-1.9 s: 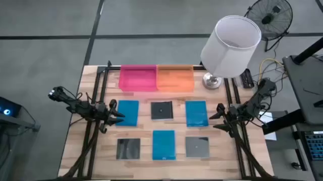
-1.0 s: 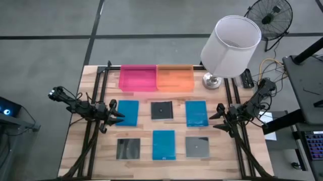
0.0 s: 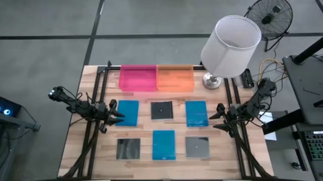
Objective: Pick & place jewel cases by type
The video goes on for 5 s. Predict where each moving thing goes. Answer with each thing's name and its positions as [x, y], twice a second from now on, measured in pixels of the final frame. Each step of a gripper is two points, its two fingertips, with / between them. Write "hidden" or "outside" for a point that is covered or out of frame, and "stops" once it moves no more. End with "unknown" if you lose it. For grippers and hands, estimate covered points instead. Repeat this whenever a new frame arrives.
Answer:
robot's right gripper: [213, 127]/[209, 119] [213, 127]/[209, 119] [213, 127]/[209, 119] [213, 127]/[209, 119] [213, 124]/[210, 117] [214, 114]/[211, 108] [216, 110]/[213, 105] [225, 100]/[224, 91] [214, 108]/[214, 100] [197, 111]/[197, 111] [190, 110]/[190, 110]

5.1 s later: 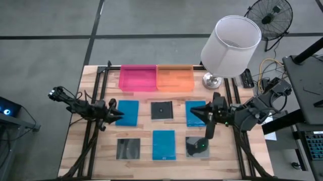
robot's left gripper: [124, 116]/[123, 118] [124, 115]/[122, 116] [121, 113]/[120, 114] [111, 102]/[105, 104] [107, 89]/[98, 100] [126, 92]/[122, 106] [148, 103]/[148, 115] [158, 116]/[162, 123] [156, 120]/[161, 125] [152, 126]/[154, 128] [147, 136]/[149, 136]
robot's right gripper: [190, 110]/[190, 109] [187, 104]/[189, 101] [180, 107]/[184, 103] [178, 112]/[184, 106] [176, 113]/[183, 106] [176, 115]/[183, 104] [178, 116]/[185, 104] [180, 118]/[186, 107] [180, 121]/[186, 110] stops

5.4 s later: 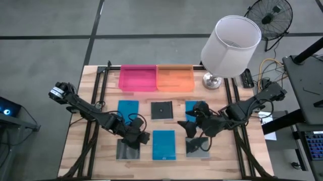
robot's left gripper: [149, 139]/[149, 139] [148, 141]/[148, 141] [149, 145]/[149, 145] [152, 147]/[152, 147] [152, 146]/[152, 146] [150, 145]/[150, 145] [151, 143]/[151, 143] [151, 140]/[151, 140] [149, 140]/[149, 140] [150, 142]/[150, 142] [152, 143]/[152, 143]
robot's right gripper: [177, 122]/[185, 113] [172, 128]/[181, 119] [173, 129]/[181, 119] [173, 129]/[182, 122] [175, 131]/[184, 125] [175, 130]/[184, 124] [176, 130]/[186, 125] [177, 133]/[187, 127] [175, 137]/[185, 131] [172, 142]/[181, 138] [170, 146]/[179, 142]

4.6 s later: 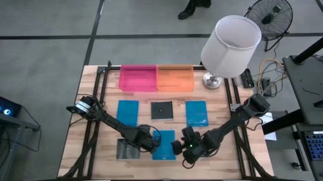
robot's right gripper: [171, 143]/[181, 139] [170, 146]/[179, 142] [170, 146]/[180, 143] [171, 145]/[180, 143] [169, 149]/[178, 147] [167, 146]/[177, 143] [169, 145]/[178, 142] [166, 147]/[175, 143] [164, 145]/[173, 141] [162, 146]/[171, 142] [165, 145]/[172, 142]

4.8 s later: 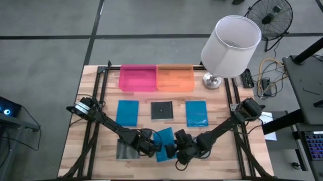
blue plastic disc case: [166, 144] [165, 145] [164, 145] [165, 145] [167, 142] [169, 135] [171, 126] [177, 108] [173, 92] [161, 88] [150, 116]
robot's left gripper: [153, 146]/[153, 146] [153, 146]/[153, 146] [153, 146]/[153, 146] [148, 143]/[148, 143] [149, 140]/[152, 141] [149, 136]/[152, 139] [145, 132]/[146, 135] [143, 130]/[144, 134] [136, 129]/[138, 132] [135, 126]/[136, 130] [135, 125]/[136, 128]
robot's right gripper: [165, 145]/[172, 141] [167, 145]/[171, 143] [168, 145]/[170, 144] [169, 144]/[170, 144] [171, 142]/[172, 141] [173, 135]/[174, 134] [177, 126]/[177, 125] [186, 109]/[186, 108] [184, 92]/[184, 91] [172, 89]/[172, 88] [161, 114]/[160, 113]

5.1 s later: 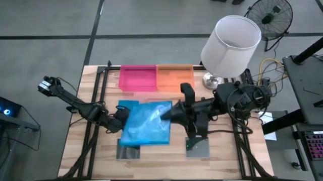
blue plastic disc case: [148, 123] [195, 116] [243, 110] [290, 103] [263, 19] [220, 4] [179, 15] [168, 39] [160, 61] [150, 78] [144, 91]
robot's right gripper: [162, 121]/[162, 120] [197, 153]/[196, 152] [245, 152]/[244, 151] [292, 86]/[290, 84] [286, 6]/[286, 5] [221, 1]/outside [180, 26]/[181, 25] [173, 47]/[173, 46] [167, 63]/[168, 63] [155, 82]/[155, 82] [149, 94]/[149, 94]

